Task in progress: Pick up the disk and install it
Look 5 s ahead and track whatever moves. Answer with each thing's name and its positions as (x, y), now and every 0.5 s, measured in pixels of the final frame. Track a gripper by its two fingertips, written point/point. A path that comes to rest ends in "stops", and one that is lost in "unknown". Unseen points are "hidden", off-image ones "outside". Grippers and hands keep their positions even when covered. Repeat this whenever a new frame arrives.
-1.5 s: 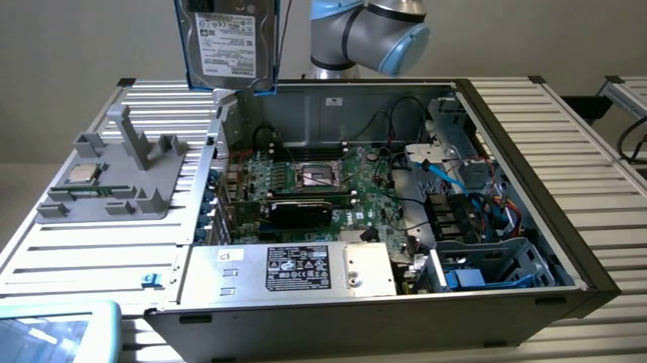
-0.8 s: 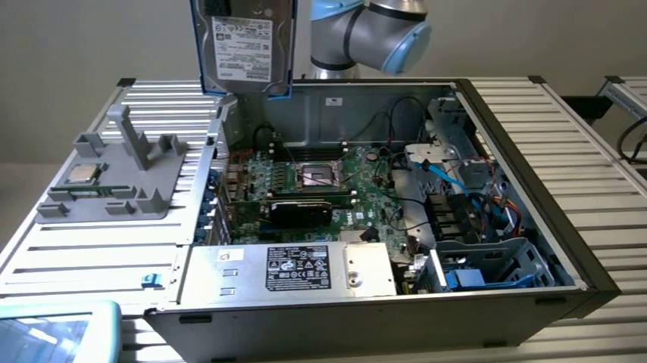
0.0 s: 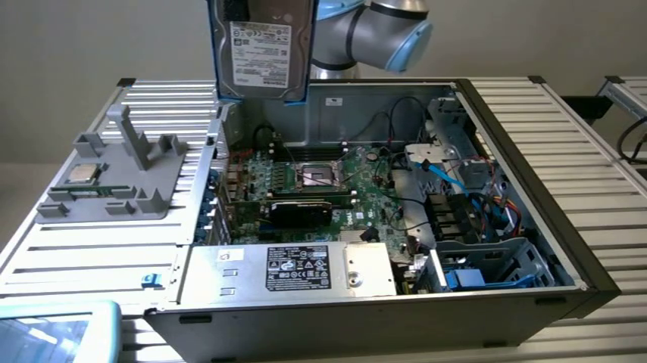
hard disk in blue caddy: (264, 32) (281, 36) (298, 40) (316, 44) (336, 47) (355, 52) (375, 56) (395, 61) (414, 66) (431, 71) (448, 76)
gripper: (240, 13)/(238, 23) (256, 16)/(255, 27) (274, 19)/(273, 30) (292, 22)/(292, 34) (310, 26)/(311, 37) (328, 29)/(331, 41) (347, 33)/(352, 45) (367, 36)/(373, 50) (385, 41)/(392, 55) (403, 45)/(411, 60) (420, 50)/(430, 65)

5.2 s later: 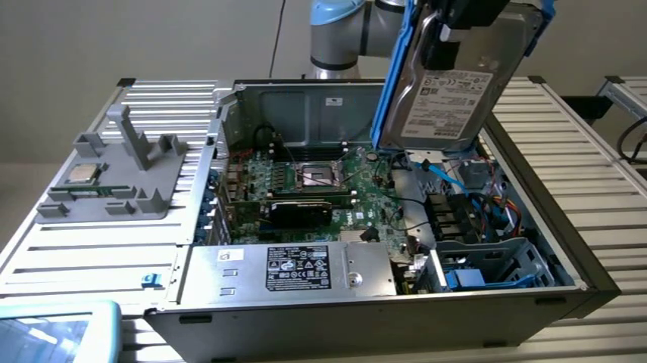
hard disk in blue caddy: (455, 78) (473, 83) (491, 87) (510, 89) (529, 92) (550, 95) (562, 98) (573, 101) (582, 103) (586, 107) (589, 110)
gripper: (426, 52)/(436, 67) (442, 57)/(453, 73) (459, 62)/(472, 78) (478, 64)/(493, 82) (500, 65)/(517, 83) (521, 66)/(540, 85) (535, 70)/(556, 89) (541, 72)/(563, 92) (550, 75)/(572, 95) (555, 78)/(578, 98) (558, 81)/(582, 102)

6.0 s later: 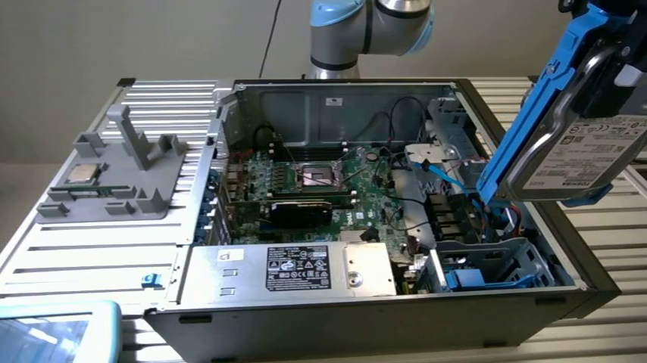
hard disk in blue caddy: (596, 118) (596, 118) (596, 118) (597, 120) (597, 122) (595, 128) (588, 139) (582, 150) (575, 160) (569, 171) (563, 181)
gripper: (567, 88)/(592, 110) (567, 88)/(592, 110) (567, 88)/(592, 110) (567, 88)/(592, 110) (567, 90)/(593, 111) (565, 99)/(590, 121) (559, 110)/(583, 133) (554, 121)/(577, 145) (549, 132)/(570, 156) (545, 142)/(565, 166) (540, 152)/(559, 176)

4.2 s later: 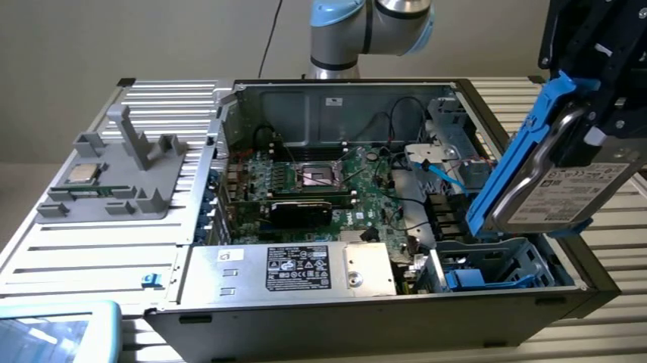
hard disk in blue caddy: (572, 164) (566, 175) (560, 184) (553, 192) (545, 199) (538, 205) (533, 206) (528, 205) (525, 204) stops
gripper: (547, 136)/(568, 160) (543, 146)/(563, 170) (537, 155)/(556, 179) (531, 163)/(549, 187) (523, 171)/(539, 195) (517, 178)/(532, 202) (512, 180)/(526, 204) (508, 179)/(522, 203) (505, 178)/(519, 201) stops

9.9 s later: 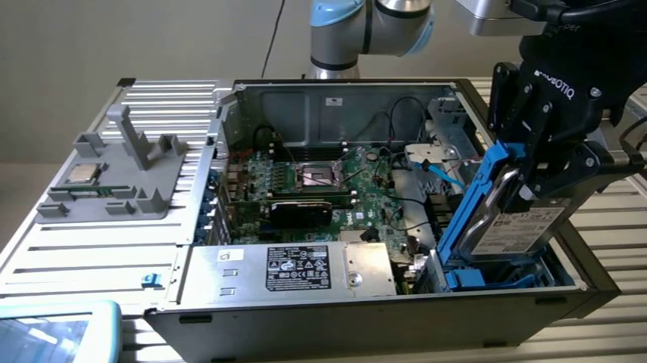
gripper: (499, 183)/(513, 206) (499, 184)/(513, 206) (498, 185)/(512, 207) (497, 187)/(511, 209) (496, 188)/(510, 210) (496, 188)/(510, 210) (495, 190)/(509, 212) (495, 191)/(509, 213) (494, 193)/(508, 215) stops

